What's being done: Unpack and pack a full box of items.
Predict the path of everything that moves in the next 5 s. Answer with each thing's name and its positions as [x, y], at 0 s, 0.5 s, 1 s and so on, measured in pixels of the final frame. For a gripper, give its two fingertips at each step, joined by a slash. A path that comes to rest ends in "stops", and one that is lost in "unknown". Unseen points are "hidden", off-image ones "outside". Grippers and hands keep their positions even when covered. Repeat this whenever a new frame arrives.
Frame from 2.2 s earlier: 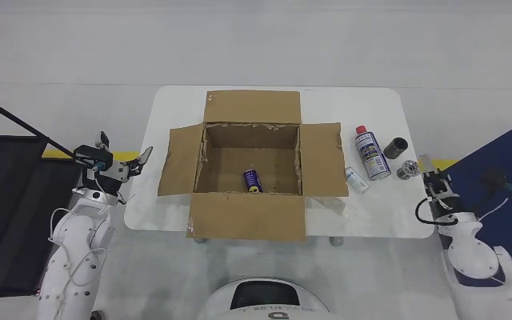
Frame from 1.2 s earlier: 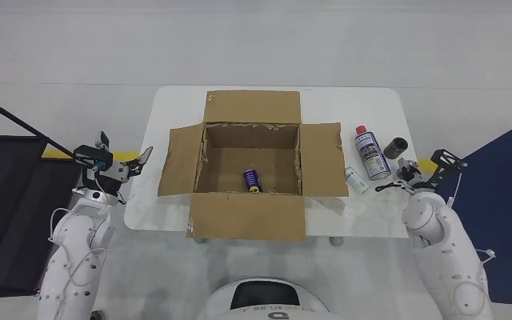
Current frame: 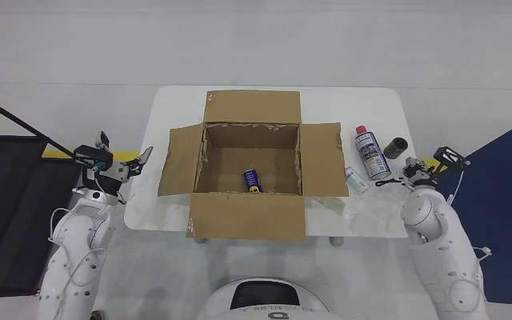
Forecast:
shiny metal cylinder part: [413, 167] [416, 153] [341, 152] [306, 147] [281, 142] [266, 144] [268, 148] [272, 150] [277, 159] [280, 177] [277, 188]
robot's right gripper: [413, 158]/[428, 168] [421, 144]/[428, 152] [339, 151]/[351, 147] [270, 131]/[286, 130] [276, 132]/[293, 131] [260, 139]/[277, 137] [262, 144]/[279, 141] [265, 141]/[284, 140] [260, 142]/[298, 141] [284, 134]/[323, 139] [331, 152]/[363, 160]

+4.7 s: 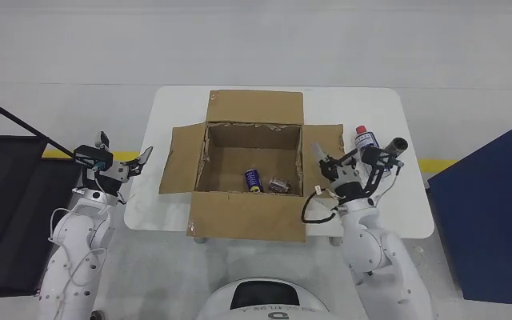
small white spray bottle: [354, 178] [354, 178] [354, 178] [354, 178] [354, 178] [354, 178] [354, 178] [353, 178] [353, 178] [346, 174] [346, 171]
robot's right gripper: [311, 142]/[348, 149] [333, 154]/[364, 161] [333, 162]/[368, 167] [349, 163]/[384, 174] [354, 167]/[390, 179] [344, 174]/[381, 184] [336, 180]/[374, 186] [332, 187]/[368, 188] [331, 188]/[369, 187] [333, 184]/[360, 183] [330, 181]/[358, 180]

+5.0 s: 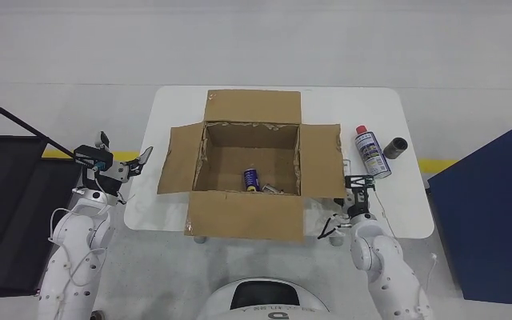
small white spray bottle: [346, 171] [346, 170] [353, 172] [357, 172] [357, 171] [355, 170] [354, 169] [349, 166] [333, 162] stops
robot's right gripper: [330, 181]/[358, 180] [335, 179]/[356, 178] [349, 178]/[350, 178] [342, 174]/[362, 175] [333, 175]/[369, 177] [333, 175]/[364, 176] [337, 176]/[358, 176] [342, 175]/[351, 175] [349, 173]/[349, 173] [366, 172]/[367, 172] [382, 168]/[387, 169]

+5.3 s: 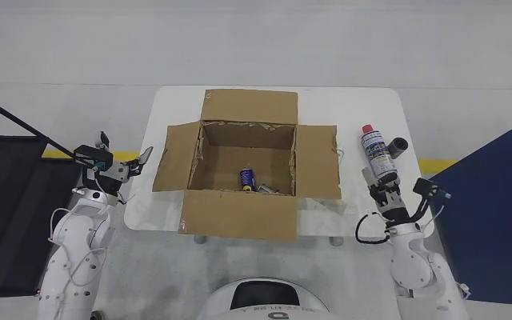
small white spray bottle: [334, 161] [334, 161] [334, 161] [334, 161] [334, 161] [334, 161] [337, 158] [354, 147] [352, 153] [348, 154] [266, 148]
robot's right gripper: [364, 168]/[388, 174] [297, 175]/[338, 168] [304, 157]/[347, 159] [310, 152]/[352, 161] [319, 158]/[353, 166] [326, 160]/[347, 165] [333, 157]/[344, 160] [351, 143]/[359, 148] [350, 150]/[353, 154] [345, 150]/[346, 152] [245, 150]/[254, 150]

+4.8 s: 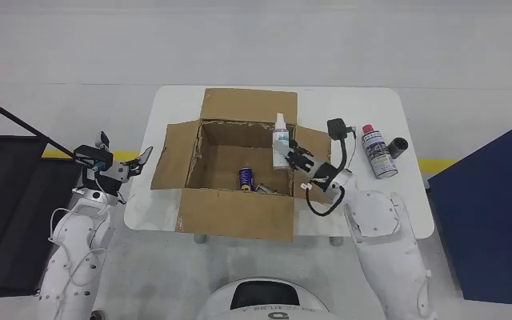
small white spray bottle: [281, 144] [245, 153] [252, 163] stops
large WD-40 can with red cap: [378, 153] [378, 153] [378, 153] [378, 153] [378, 153] [376, 153] [376, 153] [376, 153] [371, 153] [364, 153] [357, 152]
robot's right gripper: [276, 142]/[282, 144] [241, 155]/[251, 154] [242, 155]/[271, 153] [284, 127]/[318, 138] [314, 122]/[339, 139] [376, 119]/[394, 152] [385, 125]/[408, 158] [384, 126]/[409, 158] [370, 132]/[400, 159] [355, 140]/[391, 161] [351, 148]/[379, 159]

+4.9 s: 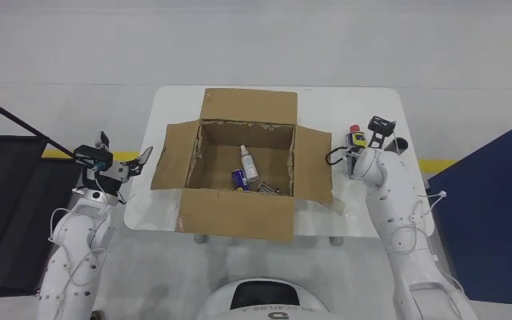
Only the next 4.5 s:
large WD-40 can with red cap: [357, 152] [357, 153] [362, 141] [354, 119] [296, 127] [270, 149] [267, 157] [267, 161] [267, 166] [267, 166]
robot's right gripper: [350, 146]/[381, 159] [352, 151]/[373, 158] [355, 135]/[373, 147] [372, 101]/[374, 116] [287, 116]/[302, 122] [259, 146]/[279, 143] [253, 160]/[281, 151] [286, 123]/[325, 129] [399, 105]/[410, 143] [397, 131]/[416, 169]

